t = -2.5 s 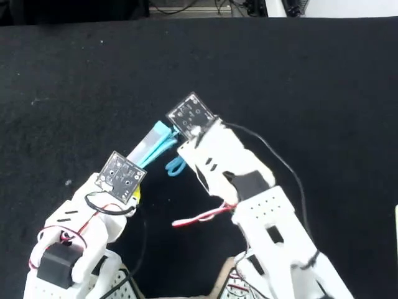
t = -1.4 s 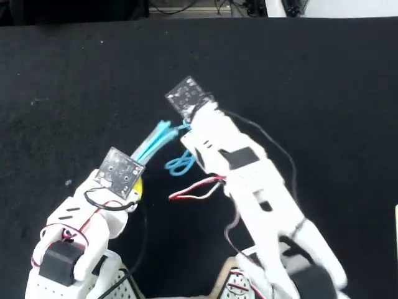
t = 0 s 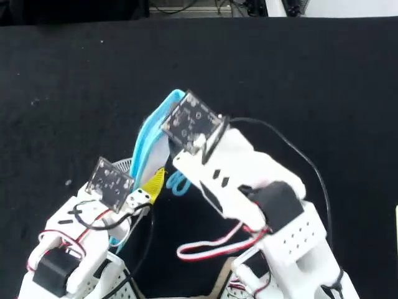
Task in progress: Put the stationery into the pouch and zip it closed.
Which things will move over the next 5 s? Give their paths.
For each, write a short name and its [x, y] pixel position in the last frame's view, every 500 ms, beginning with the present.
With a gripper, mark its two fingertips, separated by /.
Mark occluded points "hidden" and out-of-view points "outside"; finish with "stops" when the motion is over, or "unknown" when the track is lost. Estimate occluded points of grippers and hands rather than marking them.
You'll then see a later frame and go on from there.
translucent blue zipper pouch: [142, 171] [139, 173] [136, 175] [134, 176] [134, 175] [134, 175] [134, 175] [135, 175] [136, 173] [139, 171] [144, 166]
left gripper: [164, 166]/[139, 158] [159, 166]/[138, 157] [154, 166]/[137, 156] [151, 166]/[137, 156] [151, 165]/[137, 155] [151, 165]/[137, 155] [151, 165]/[138, 155] [152, 165]/[138, 155] [153, 165]/[140, 154] [155, 165]/[144, 154] [158, 159]/[148, 148]
right gripper: [167, 130]/[172, 123] [168, 130]/[173, 124] [169, 131]/[174, 124] [169, 131]/[175, 123] [169, 133]/[178, 119] [169, 135]/[181, 115] [167, 132]/[179, 113] [168, 132]/[176, 119] [175, 128]/[183, 112] [184, 124]/[192, 107] [185, 121]/[192, 110]

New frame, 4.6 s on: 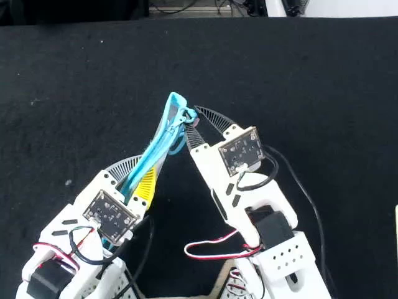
left gripper: [155, 165]/[144, 154] [159, 157]/[149, 146] [162, 162]/[149, 152] [165, 168]/[149, 157] [163, 170]/[147, 159] [155, 169]/[143, 157] [150, 173]/[141, 161] [151, 171]/[141, 159] [152, 169]/[142, 156] stops
right gripper: [185, 123]/[194, 106] [185, 121]/[191, 111] [185, 130]/[192, 118] [185, 140]/[192, 125] [184, 146]/[192, 130] [180, 149]/[188, 134] [174, 156]/[183, 146] [174, 150]/[185, 135] [174, 143]/[187, 125] [175, 139]/[188, 117] [174, 141]/[185, 121]

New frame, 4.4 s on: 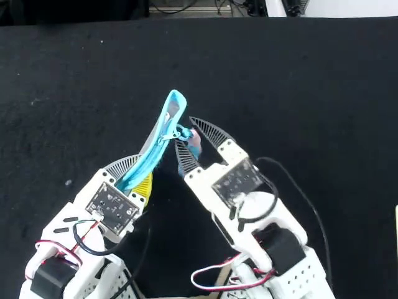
right gripper: [175, 138]/[189, 116] [174, 140]/[186, 120] [173, 142]/[183, 124] [171, 143]/[180, 125] [169, 142]/[177, 127] [169, 141]/[176, 125] [170, 135]/[177, 117] [171, 126]/[179, 107] [172, 116]/[180, 97] [178, 101]/[185, 86] [184, 85]/[190, 75]

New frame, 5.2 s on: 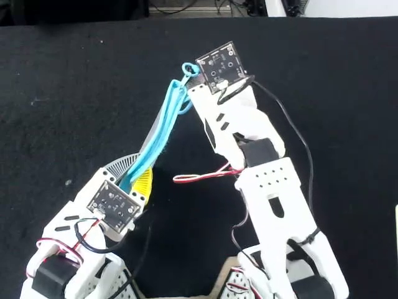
translucent blue zipper pouch: [139, 163] [117, 151] [96, 139] [106, 129] [139, 135] [153, 154] [155, 159] stops
left gripper: [152, 164]/[142, 153] [129, 143]/[119, 136] [106, 121]/[95, 118] [121, 107]/[111, 104] [167, 112]/[152, 107] [159, 97]/[123, 94] [138, 121]/[108, 120] [115, 158]/[100, 156] [100, 182]/[93, 180] [95, 187]/[88, 185] [91, 192]/[83, 190]
right gripper: [186, 79]/[192, 70] [203, 102]/[209, 96] [221, 125]/[227, 121] [231, 140]/[237, 138] [230, 140]/[236, 138] [230, 140]/[236, 138] [233, 144]/[239, 142] [237, 149]/[243, 147] [243, 159]/[249, 157] [251, 175]/[258, 173] [260, 191]/[266, 190]

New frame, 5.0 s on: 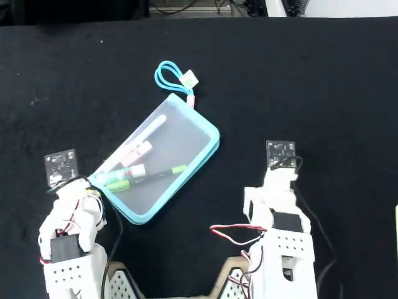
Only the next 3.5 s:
left gripper: [91, 192]/[83, 190] [90, 194]/[83, 192] [90, 196]/[83, 194] [90, 196]/[83, 194] [90, 196]/[83, 194] [91, 196]/[85, 194] [95, 195]/[88, 194] [98, 195]/[91, 193]
right gripper: [260, 191]/[266, 190] [260, 191]/[266, 190] [259, 191]/[266, 189] [259, 196]/[266, 195] [259, 202]/[266, 200] stops

